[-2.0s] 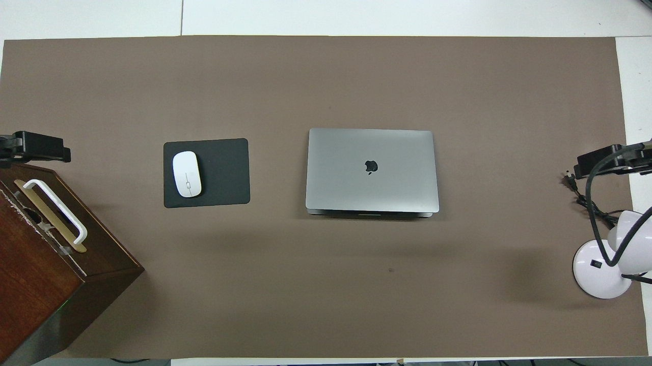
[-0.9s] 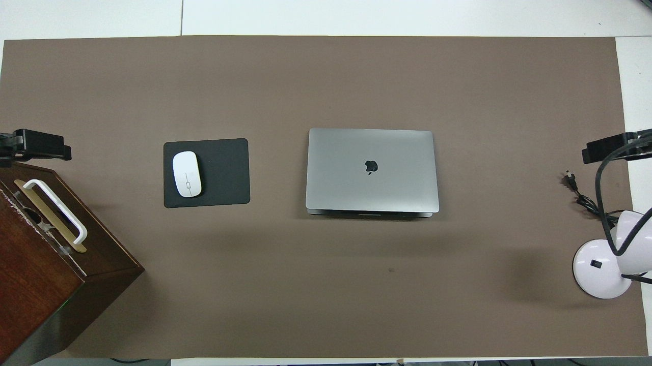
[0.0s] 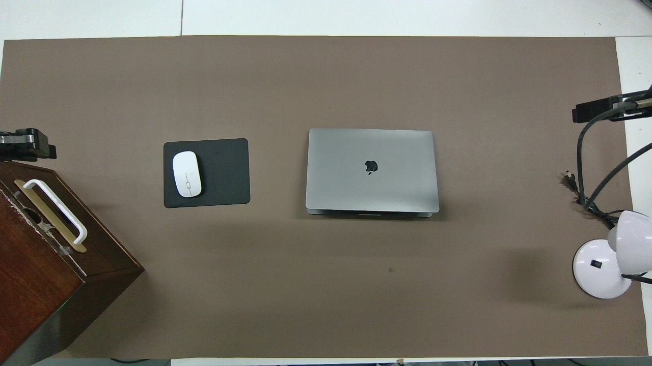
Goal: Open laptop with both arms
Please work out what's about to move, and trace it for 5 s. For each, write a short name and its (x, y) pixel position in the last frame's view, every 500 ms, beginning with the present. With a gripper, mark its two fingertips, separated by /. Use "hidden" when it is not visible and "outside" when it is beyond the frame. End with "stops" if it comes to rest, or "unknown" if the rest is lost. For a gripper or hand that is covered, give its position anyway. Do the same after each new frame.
robot's left gripper: (50, 151)/(30, 154) (38, 132)/(38, 133) (50, 111)/(49, 111) (118, 125)/(118, 125) (181, 158)/(180, 158) (235, 185)/(235, 185) (278, 208)/(278, 208) (288, 218)/(288, 218) (298, 205)/(297, 205) (306, 200)/(305, 200) (307, 197)/(307, 197)
robot's right gripper: (635, 107)/(578, 115) (623, 91)/(568, 98) (582, 96)/(534, 100) (505, 96)/(469, 90) (430, 129)/(402, 110) (409, 177)/(386, 155) (398, 211)/(378, 187) (399, 237)/(379, 214) (402, 239)/(380, 218) (418, 225)/(392, 211) (420, 222)/(399, 202)

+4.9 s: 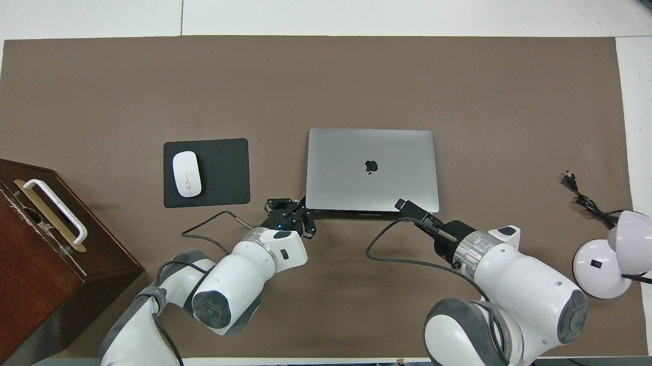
robot's right gripper: (421, 221)/(398, 203) (412, 230)/(397, 205) (406, 227)/(394, 200) (402, 222)/(390, 195) (401, 214)/(390, 185) (401, 213)/(390, 185) (401, 213)/(390, 185) (393, 218)/(382, 190) (400, 211)/(388, 184) (397, 202)/(385, 174) (390, 186)/(379, 157)

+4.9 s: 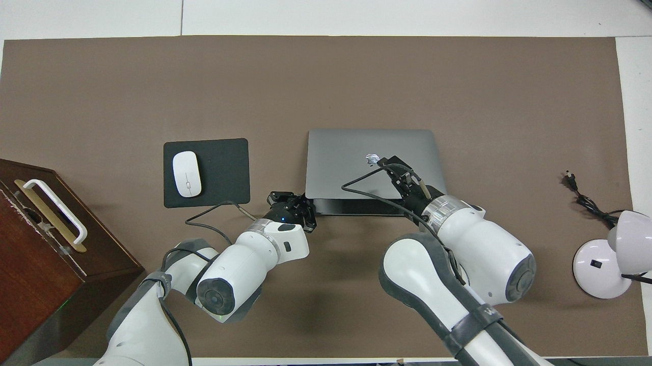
silver laptop: (374, 172) (374, 172) (373, 172) (372, 172) (372, 172) (372, 166) (373, 157) (374, 151) stops
robot's right gripper: (392, 190)/(380, 162) (392, 174)/(380, 145) (406, 154)/(391, 126) (410, 143)/(389, 119) (413, 136)/(391, 113) (420, 121)/(397, 96) (418, 109)/(394, 84) (419, 97)/(394, 72) (420, 92)/(395, 66) (411, 98)/(388, 68) (433, 113)/(407, 77)

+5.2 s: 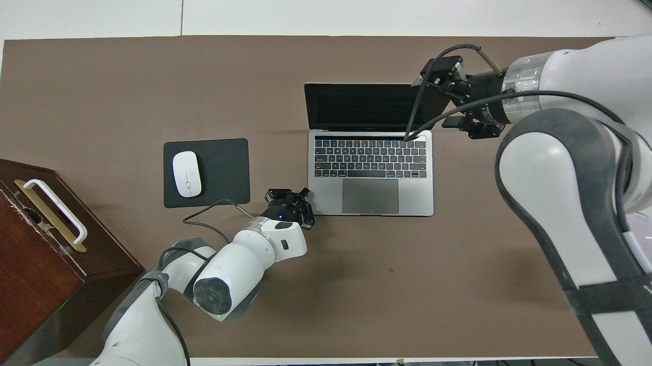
robot's left gripper: (306, 189)/(306, 189) (295, 176)/(294, 175) (268, 162)/(268, 162) (264, 143)/(264, 143) (252, 141)/(252, 141) (208, 146)/(207, 146) (164, 156)/(131, 152) (115, 166)/(61, 166) (65, 164)/(9, 171) (48, 153)/outside (51, 146)/outside
robot's right gripper: (443, 119)/(416, 84) (496, 124)/(459, 95) (563, 116)/(515, 103) (614, 135)/(556, 133) (630, 140)/(572, 140) (634, 143)/(577, 143) (642, 158)/(584, 157) (639, 163)/(580, 162) (646, 164)/(587, 163) stops

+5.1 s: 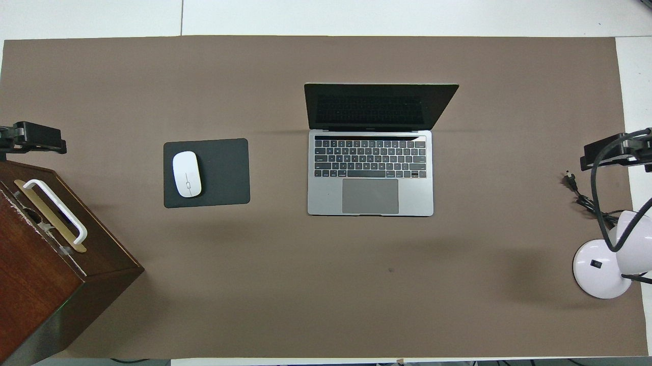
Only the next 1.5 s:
robot's left gripper: (58, 146)/(1, 154) (72, 163)/(17, 170) (65, 152)/(9, 157) (64, 151)/(7, 156)

